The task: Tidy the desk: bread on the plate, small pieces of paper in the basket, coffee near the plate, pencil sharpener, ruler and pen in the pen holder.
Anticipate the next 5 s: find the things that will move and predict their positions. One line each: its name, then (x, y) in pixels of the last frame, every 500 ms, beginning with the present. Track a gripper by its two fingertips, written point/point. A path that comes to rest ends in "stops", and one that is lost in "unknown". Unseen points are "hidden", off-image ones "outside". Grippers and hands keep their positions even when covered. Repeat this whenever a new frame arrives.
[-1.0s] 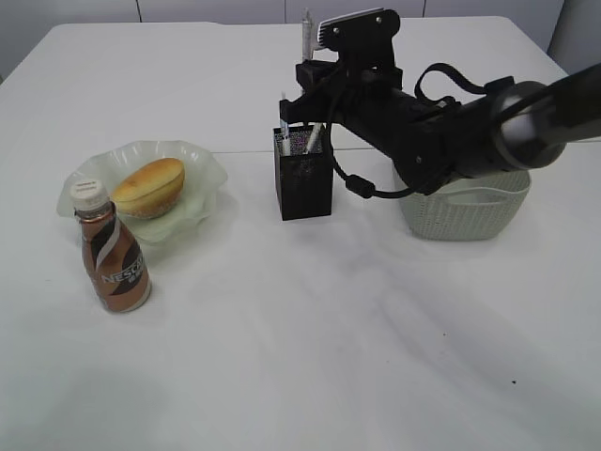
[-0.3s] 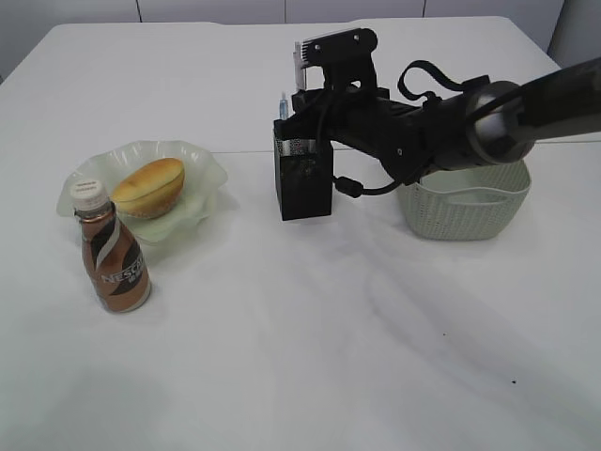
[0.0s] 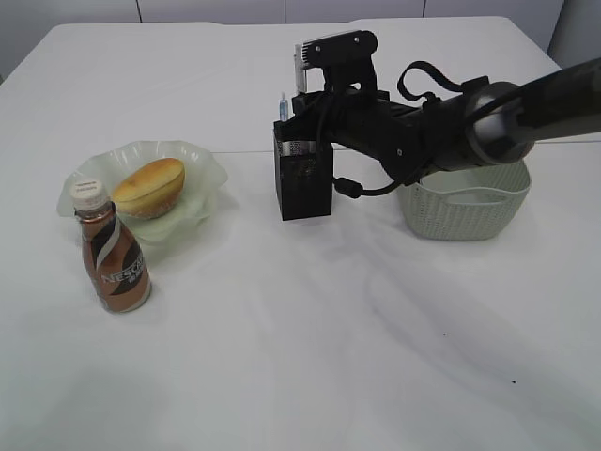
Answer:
grey and white pen: (300, 96) (296, 149) (295, 160) stops
robot's right gripper: (299, 106)/(306, 103) (295, 103)/(313, 98) (325, 47)/(346, 41) outside outside outside stops

